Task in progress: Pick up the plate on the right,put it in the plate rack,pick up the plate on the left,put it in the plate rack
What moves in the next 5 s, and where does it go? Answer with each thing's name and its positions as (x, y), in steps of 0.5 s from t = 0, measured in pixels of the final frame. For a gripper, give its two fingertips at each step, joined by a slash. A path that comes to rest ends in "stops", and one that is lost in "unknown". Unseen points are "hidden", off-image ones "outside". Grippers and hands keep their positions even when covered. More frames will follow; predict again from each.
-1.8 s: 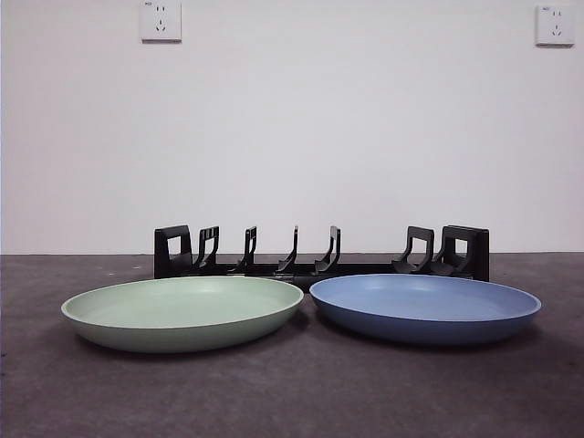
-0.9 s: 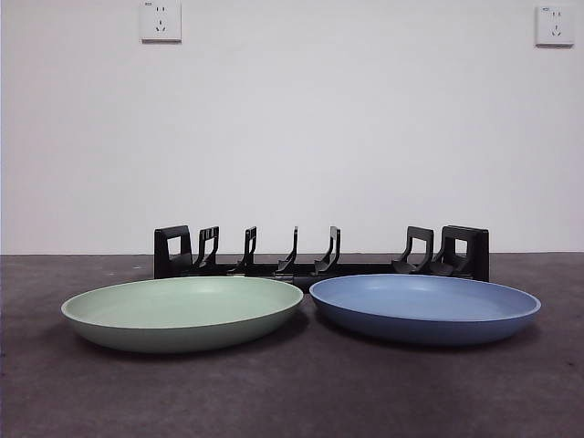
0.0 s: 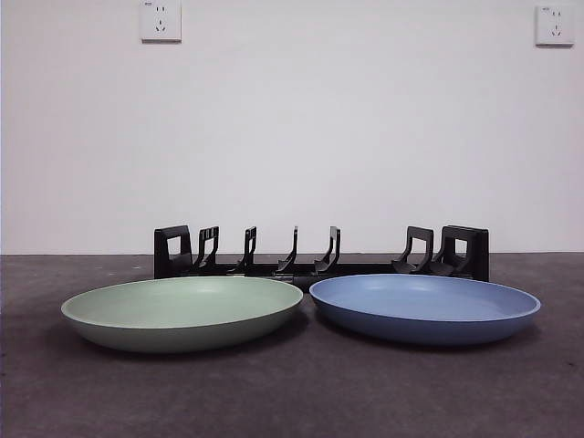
blue plate: (425, 308) (425, 308) (425, 308) (425, 308) (425, 308) (425, 308) (422, 308) (433, 240) (442, 121) (436, 39) (432, 35)
left gripper: outside outside outside outside outside outside outside outside outside (293, 25)/(314, 0) (330, 42)/(342, 3)
right gripper: outside outside outside (497, 145)/(572, 191) (464, 240)/(546, 277) (469, 275)/(532, 299) (494, 300)/(518, 307) (516, 235)/(523, 235) (534, 115)/(541, 119) (542, 45)/(548, 54) (538, 46)/(544, 55)

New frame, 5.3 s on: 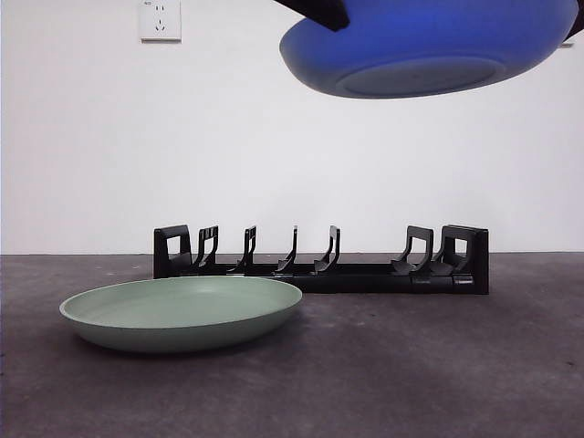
blue plate: (429, 39) (425, 41) (407, 45) (365, 50) (334, 41) (264, 13) (231, 94) (233, 157) (232, 182) (235, 203) (237, 206)
left gripper: (343, 27)/(347, 9) (339, 33)/(345, 18) (333, 41)/(338, 27) (328, 47)/(331, 35) outside outside (227, 48)/(229, 43) (236, 104)/(237, 100) (238, 136)/(240, 131) (246, 166)/(248, 161) (240, 138)/(247, 127)
right gripper: (538, 44)/(544, 53) (534, 43)/(540, 53) (504, 11)/(518, 53) (452, 0)/(475, 53) outside outside (469, 36)/(512, 89) (447, 68)/(491, 116) (441, 66)/(485, 113) (438, 64)/(482, 110) (437, 64)/(481, 109)

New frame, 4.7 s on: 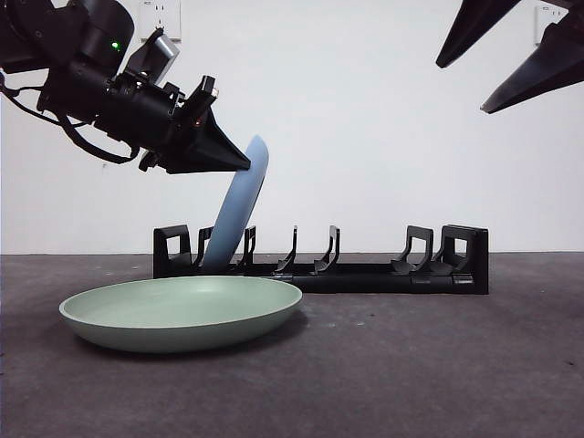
green plate: (182, 313) (182, 313) (182, 313) (182, 313) (182, 313) (182, 313) (174, 314) (250, 199) (321, 84) (338, 33) (336, 29)
left gripper: (248, 169)/(250, 163) (236, 124)/(245, 112) (226, 89)/(242, 70) outside outside outside outside outside outside (242, 69)/(262, 27) (251, 56)/(257, 35)
right gripper: (439, 66)/(483, 110) (436, 64)/(480, 108) (410, 83)/(453, 125) (308, 183)/(351, 217) (270, 264)/(314, 289) (271, 293)/(305, 309) (274, 308)/(286, 313) (346, 186)/(354, 189) (411, 70)/(419, 76) (421, 38)/(431, 48) (421, 33)/(432, 46)

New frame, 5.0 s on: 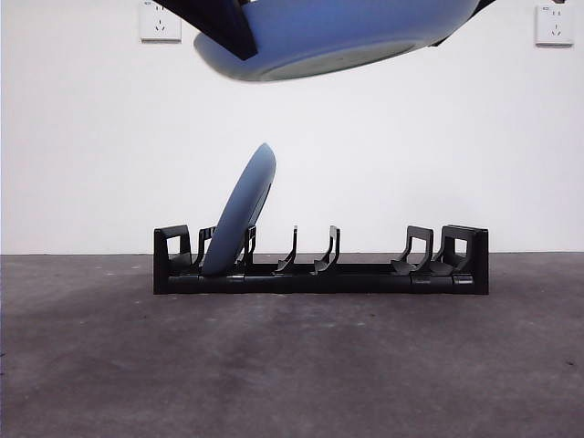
green plate: (337, 28) (322, 45) (320, 47) (356, 15) (354, 80) (333, 158) (325, 196) (328, 207) stops
left gripper: (251, 56)/(256, 35) (259, 55)/(262, 37) (265, 54)/(266, 38) outside (377, 41)/(378, 36) (357, 136)/(358, 131) (349, 175)/(351, 171) (338, 189)/(355, 185) (334, 161)/(360, 156) (289, 60)/(313, 53) outside
right gripper: (422, 34)/(432, 46) (413, 15)/(437, 46) (406, 0)/(441, 47) outside outside outside outside outside outside outside outside

